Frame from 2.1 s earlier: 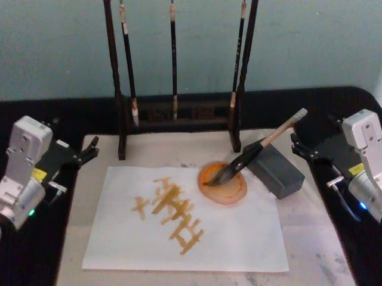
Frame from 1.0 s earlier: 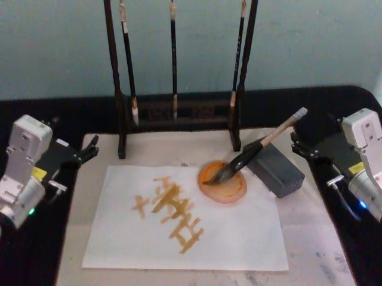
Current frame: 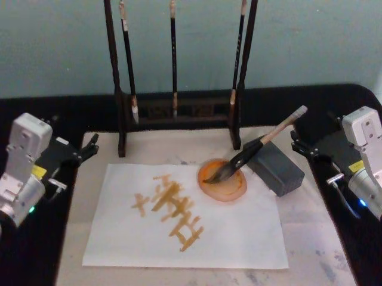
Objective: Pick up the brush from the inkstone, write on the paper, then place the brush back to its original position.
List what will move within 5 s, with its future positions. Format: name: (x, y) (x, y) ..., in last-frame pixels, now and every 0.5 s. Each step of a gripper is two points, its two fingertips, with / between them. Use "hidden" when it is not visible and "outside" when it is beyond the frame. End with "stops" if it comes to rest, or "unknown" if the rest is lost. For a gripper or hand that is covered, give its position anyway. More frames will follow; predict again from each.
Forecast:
robot's right gripper: (293, 133)/(327, 113) (293, 133)/(327, 113) (293, 133)/(327, 113) (293, 133)/(327, 115) (293, 131)/(324, 123) (299, 120)/(316, 131) (291, 112)/(302, 131) (281, 99)/(292, 118) (278, 98)/(290, 117) (281, 102)/(288, 113) (285, 107)/(287, 110)

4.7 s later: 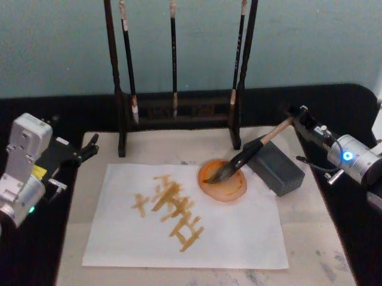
large calligraphy brush with wooden handle: (252, 151) (251, 150) (251, 149) (232, 149) (214, 150) (195, 150) (187, 165) (186, 170) (187, 172) (195, 164) (195, 162)
robot's right gripper: (283, 104)/(287, 112) (285, 107)/(287, 110) (284, 103)/(286, 106) (277, 80)/(279, 83) (238, 69)/(241, 70) (191, 87)/(196, 85) (173, 109)/(178, 104) (166, 122)/(170, 118) (172, 118)/(177, 113) (184, 110)/(189, 106) (184, 105)/(189, 101)

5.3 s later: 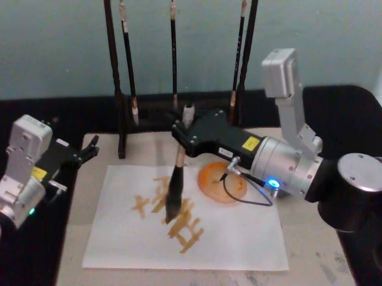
large calligraphy brush with wooden handle: (178, 167) (176, 174) (185, 166) (193, 157) (192, 153) (193, 146) (215, 134) (243, 129) (258, 133) (259, 141) (257, 147)
robot's right gripper: (165, 112)/(170, 107) (161, 120)/(165, 116) (173, 112)/(177, 108) (186, 100)/(191, 96) (179, 105)/(184, 101) (180, 91)/(185, 88) (223, 73)/(227, 73) (275, 69)/(277, 71) (293, 86)/(295, 90) (294, 99)/(295, 102) (288, 105)/(290, 109)

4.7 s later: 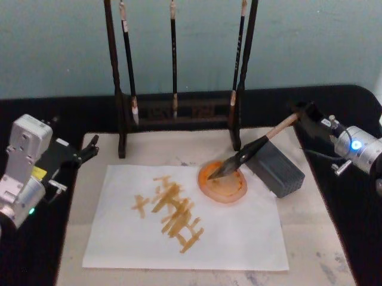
robot's right gripper: (291, 103)/(292, 106) (287, 107)/(289, 110) (286, 107)/(288, 111) (284, 104)/(288, 112) (282, 99)/(291, 117) (280, 100)/(292, 122) (290, 105)/(313, 119) (278, 113)/(315, 107) (273, 137)/(311, 127) (279, 138)/(317, 129) (278, 138)/(316, 129)

